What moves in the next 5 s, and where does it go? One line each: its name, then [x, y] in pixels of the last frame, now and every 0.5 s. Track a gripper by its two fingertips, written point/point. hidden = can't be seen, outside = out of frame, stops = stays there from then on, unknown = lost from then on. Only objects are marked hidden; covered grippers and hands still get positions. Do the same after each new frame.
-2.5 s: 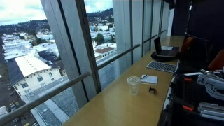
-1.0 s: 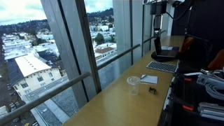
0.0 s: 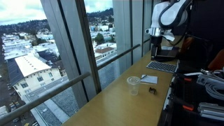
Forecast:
clear plastic cup with lid: [134, 85] [134, 85] [134, 85] [128, 89] [125, 90] stops
white straw: [145, 84] [145, 84] [145, 84] [145, 84] [145, 84] [145, 84] [145, 84] [145, 85] [149, 80] [151, 68] [145, 57]
gripper: [153, 56]/[152, 60] [153, 57]/[152, 62] [146, 68]/[144, 73] [141, 77]/[139, 83] [140, 80]/[138, 86] [140, 83]/[139, 87] [139, 84]/[139, 84] [140, 84]/[140, 84] [142, 82]/[142, 82] [145, 73]/[145, 73] [139, 58]/[139, 58]

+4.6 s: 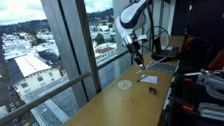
white straw: [151, 65] [143, 54] [139, 60] [135, 67] [137, 66] [136, 70] [134, 73] [134, 75] stops
gripper: [144, 70]/[144, 70] [137, 58]/[137, 58] [131, 69]/[131, 69] [129, 72]/[129, 72] [133, 71]/[133, 71] [132, 77]/[132, 77] [130, 78]/[130, 78] [130, 79]/[130, 79] [131, 80]/[131, 80] stops

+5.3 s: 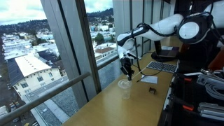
white straw: [134, 76] [134, 76] [134, 76] [133, 78] [134, 80] [134, 81] stops
gripper: [131, 81]/[131, 81] [131, 80]/[131, 80] [130, 80]/[130, 80] [130, 82]/[128, 81] [131, 81]/[124, 78] [131, 77]/[122, 73] [131, 63]/[125, 60] [133, 57]/[134, 56] [134, 56]/[135, 54] [136, 58]/[137, 56] [132, 68]/[136, 68]

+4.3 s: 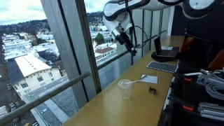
gripper: [135, 56]/[136, 54] [134, 65]/[137, 64] [128, 73]/[135, 75] [131, 74]/[139, 77] [130, 73]/[139, 76] [131, 78]/[143, 82] [135, 76]/[148, 79] [134, 78]/[147, 81] [133, 78]/[146, 81] [132, 77]/[146, 80] [131, 75]/[144, 78]

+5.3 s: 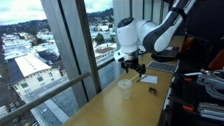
clear plastic cup with lid: [126, 89] [126, 89] [126, 89] [126, 89] [126, 89] [126, 89] [126, 89] [125, 89] [123, 90] [121, 90] [120, 90]
white straw: [132, 79] [126, 85] [126, 86] [126, 86] [126, 86] [126, 86] [126, 86] [125, 85] [127, 76] [130, 62] [137, 64]
gripper: [128, 72]/[140, 76] [120, 68]/[130, 72] [117, 72]/[127, 76] [120, 72]/[131, 75] [121, 73]/[132, 76] [123, 75]/[130, 78] [126, 76]/[127, 77] [126, 76]/[126, 76] [122, 66]/[122, 66] [125, 42]/[125, 42] [137, 52]/[137, 52]

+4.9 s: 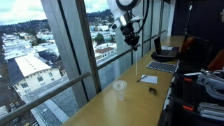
white straw: [137, 62] [142, 74] [139, 80] [141, 83] [144, 87] [147, 90] stops
gripper: [136, 50]/[136, 50] [140, 63]/[140, 63] [137, 69]/[137, 69] [142, 69]/[142, 69] [142, 68]/[142, 68] [142, 69]/[143, 68] [136, 67]/[140, 65] [134, 77]/[140, 75] [136, 80]/[142, 79] [124, 78]/[131, 79] [117, 79]/[124, 81]

